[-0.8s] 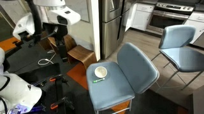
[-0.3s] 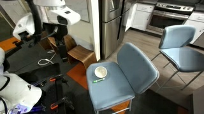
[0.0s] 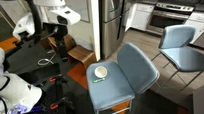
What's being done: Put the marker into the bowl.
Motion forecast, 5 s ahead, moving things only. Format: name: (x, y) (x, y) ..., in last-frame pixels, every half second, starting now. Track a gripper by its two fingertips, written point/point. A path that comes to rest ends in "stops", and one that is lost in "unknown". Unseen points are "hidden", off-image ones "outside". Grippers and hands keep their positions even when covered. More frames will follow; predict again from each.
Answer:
gripper: (67, 61)/(63, 50) (69, 62)/(65, 51) (75, 71)/(73, 60) (82, 76)/(79, 68) (88, 82)/(85, 74) (96, 89)/(93, 81) (99, 85)/(96, 81) (98, 83)/(98, 82) (99, 84)/(99, 84) (97, 88)/(96, 85) (100, 86)/(95, 81)

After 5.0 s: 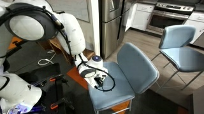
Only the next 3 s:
green marker: (99, 82) hidden hidden hidden hidden hidden (98, 73)
gripper: (100, 86)/(95, 81) (100, 86)/(94, 81) (101, 86)/(98, 84) (101, 86)/(100, 85) (102, 86)/(100, 85) (97, 78)/(96, 77) (96, 75)/(95, 74)

